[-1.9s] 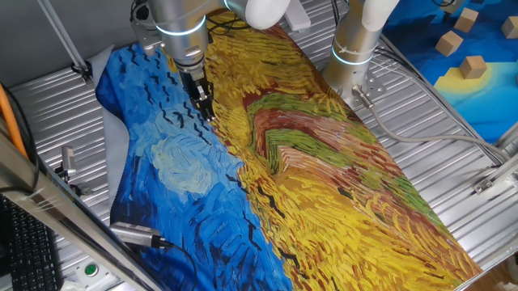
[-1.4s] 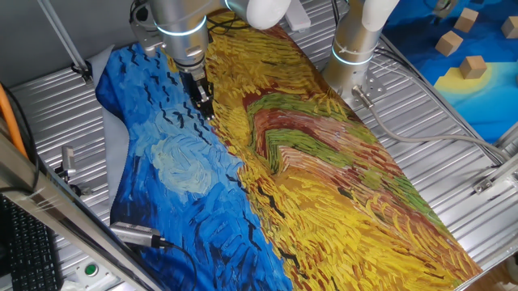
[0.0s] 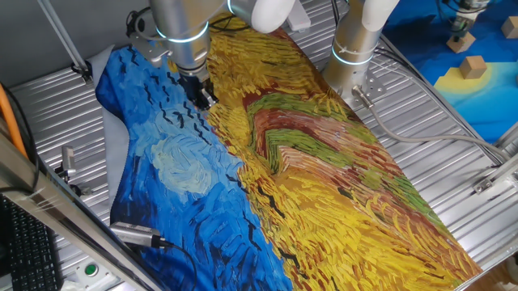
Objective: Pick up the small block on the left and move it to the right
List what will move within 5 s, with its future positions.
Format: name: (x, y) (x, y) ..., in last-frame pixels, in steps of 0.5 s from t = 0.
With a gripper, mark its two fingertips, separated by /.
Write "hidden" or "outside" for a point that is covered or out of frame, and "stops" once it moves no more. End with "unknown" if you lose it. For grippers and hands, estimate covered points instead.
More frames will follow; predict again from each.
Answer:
large wooden cube: (461, 42) (465, 40) (473, 36) (472, 37) (471, 37) (471, 37) (470, 37) (469, 36) (467, 35) stops
gripper: (201, 110)/(201, 110) (199, 110)/(199, 110) (191, 102)/(191, 102) (193, 114)/(193, 114) (191, 112)/(191, 112) stops

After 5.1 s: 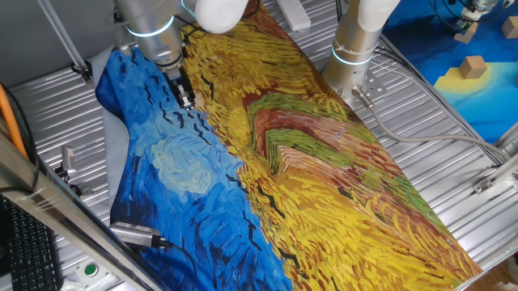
gripper: (191, 110)/(191, 110) (196, 110)/(196, 110) (196, 106)/(196, 106) (195, 102)/(195, 102) (195, 97)/(195, 97) (194, 98)/(194, 98) (192, 96)/(192, 96) (192, 96)/(192, 96) (191, 99)/(189, 94) (190, 101)/(188, 93) (192, 103)/(189, 95)

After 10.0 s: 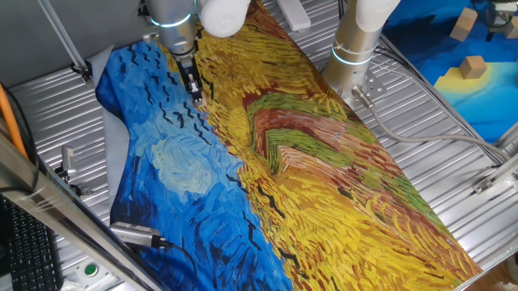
small wooden block: (200, 101) (199, 108) (198, 115) (197, 120) (195, 124) (193, 128) (193, 131) (194, 134) (195, 135) stops
large wooden cube: (473, 67) (473, 67) (473, 67) (473, 67) (473, 67) (473, 67) (471, 64) (469, 62) (467, 58) (465, 55) (464, 52)
gripper: (198, 104)/(196, 98) (197, 112)/(195, 106) (195, 119)/(194, 113) (195, 123)/(194, 116) (195, 124)/(194, 117) (190, 131)/(189, 124) (190, 141)/(189, 134) (190, 143)/(189, 136) (195, 137)/(193, 130) stops

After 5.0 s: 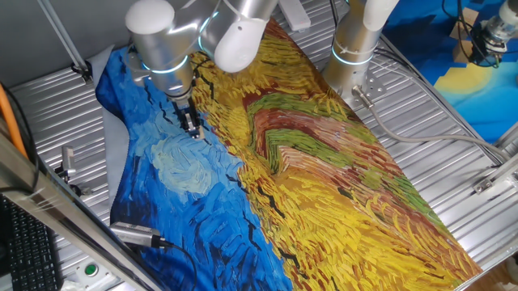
small wooden block: (197, 132) (198, 132) (199, 132) (199, 132) (199, 132) (199, 133) (199, 144) (197, 167) (195, 191) (195, 207) (196, 212)
gripper: (195, 137)/(193, 130) (196, 137)/(193, 130) (196, 137)/(192, 130) (196, 136)/(193, 130) (196, 137)/(192, 131) (196, 137)/(192, 131) (198, 143)/(195, 137) (200, 152)/(196, 146) (193, 180)/(190, 173) (192, 213)/(190, 205) (194, 217)/(192, 209)

